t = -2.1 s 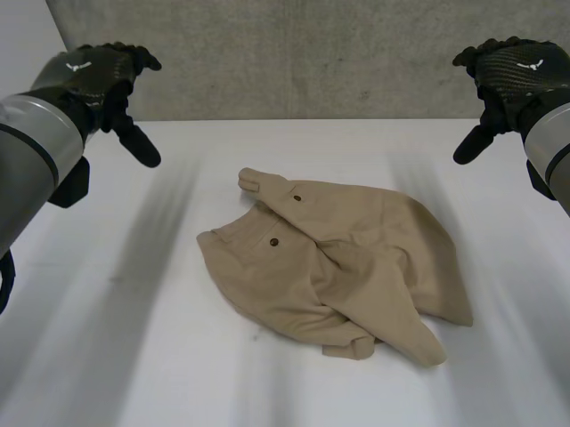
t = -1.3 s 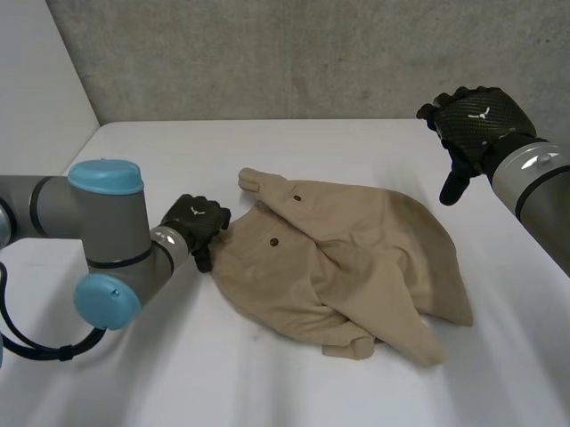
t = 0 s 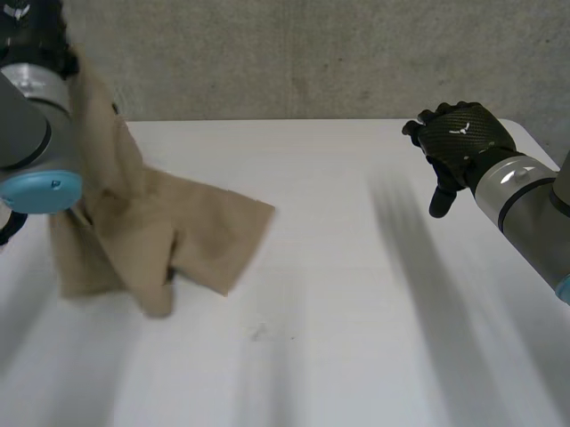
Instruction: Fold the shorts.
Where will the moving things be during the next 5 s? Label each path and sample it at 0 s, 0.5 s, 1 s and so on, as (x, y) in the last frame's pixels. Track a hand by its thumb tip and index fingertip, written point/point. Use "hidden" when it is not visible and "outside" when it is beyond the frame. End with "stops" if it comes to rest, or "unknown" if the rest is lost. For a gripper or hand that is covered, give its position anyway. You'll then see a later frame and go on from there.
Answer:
khaki shorts: (138, 212) (253, 249) (251, 249) (248, 249) (256, 251) (266, 150) (277, 116) (286, 222) stops
left gloved robot hand: (71, 70)/(68, 52) (342, 292)/(387, 219) (276, 294)/(305, 237) (210, 295)/(223, 255) (189, 274)/(200, 245) (172, 130)/(174, 117) (172, 110)/(172, 99) (189, 279)/(204, 239) (169, 284)/(186, 232) (172, 287)/(187, 244) (175, 290)/(188, 255)
right gloved robot hand: (436, 213)/(404, 132) (451, 202)/(425, 117) (425, 223)/(400, 162) (400, 245)/(375, 206) (405, 270)/(373, 241) (413, 165)/(390, 133) (403, 138)/(387, 101) (404, 277)/(379, 226) (423, 292)/(397, 222) (418, 306)/(388, 238) (412, 321)/(379, 253)

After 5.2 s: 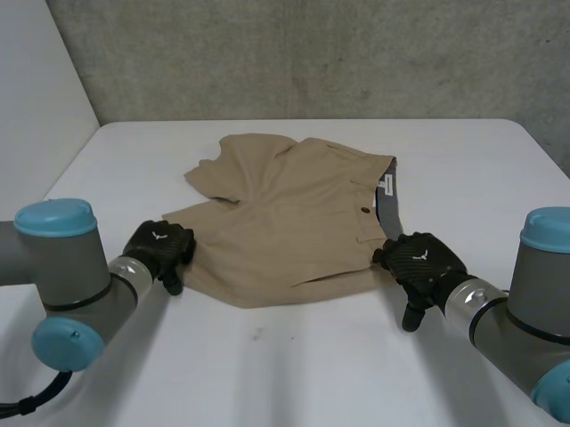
khaki shorts: (287, 225) (287, 225) (286, 227) (286, 228) (286, 228) (286, 226) (286, 223) (288, 232) (287, 270) stops
left gloved robot hand: (176, 291)/(188, 260) (179, 277)/(189, 259) (170, 292)/(180, 271) (163, 300)/(173, 278) (161, 298)/(169, 278) (161, 299)/(169, 278) (159, 297)/(167, 277) (141, 287)/(150, 266) (118, 271)/(129, 249) (146, 273)/(154, 250) (151, 272)/(159, 249)
right gloved robot hand: (410, 326)/(376, 260) (410, 333)/(375, 265) (401, 306)/(370, 252) (397, 292)/(372, 255) (398, 290)/(377, 262) (398, 279)/(376, 249) (398, 269)/(384, 251) (431, 263)/(414, 243) (458, 284)/(439, 255) (397, 364)/(372, 311) (376, 368)/(356, 335)

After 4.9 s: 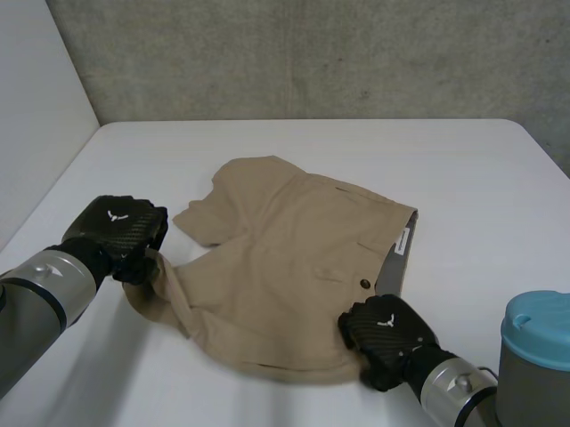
khaki shorts: (286, 275) (300, 270) (315, 265) (324, 230) (326, 218) (325, 223) (324, 223) (327, 228) (330, 233) stops
left gloved robot hand: (147, 275)/(155, 252) (165, 261)/(175, 237) (183, 247)/(195, 222) (211, 194)/(221, 165) (221, 186)/(236, 128) (211, 225)/(228, 165) (199, 263)/(212, 232) (212, 235)/(226, 184) (225, 206)/(241, 136) (247, 204)/(265, 132) (282, 244)/(304, 192)
right gloved robot hand: (369, 378)/(349, 344) (404, 328)/(385, 298) (440, 278)/(422, 252) (439, 214)/(426, 187) (429, 225)/(413, 173) (430, 261)/(412, 205) (432, 278)/(419, 238) (399, 248)/(379, 195) (365, 219)/(338, 153) (353, 214)/(324, 143) (371, 245)/(349, 183)

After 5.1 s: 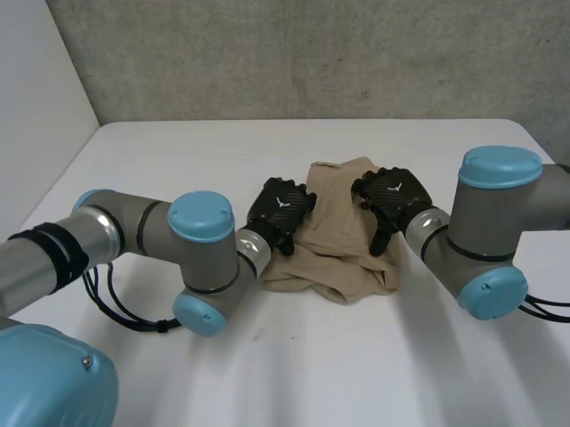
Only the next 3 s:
left gloved robot hand: (289, 252)/(312, 205) (298, 235)/(323, 189) (304, 228)/(330, 185) (302, 239)/(327, 194) (293, 244)/(317, 189) (283, 249)/(307, 183) (278, 252)/(301, 180)
right gloved robot hand: (375, 252)/(354, 191) (377, 255)/(356, 197) (380, 254)/(362, 196) (378, 257)/(360, 199) (373, 263)/(352, 206) (368, 269)/(344, 213) (365, 272)/(339, 217)

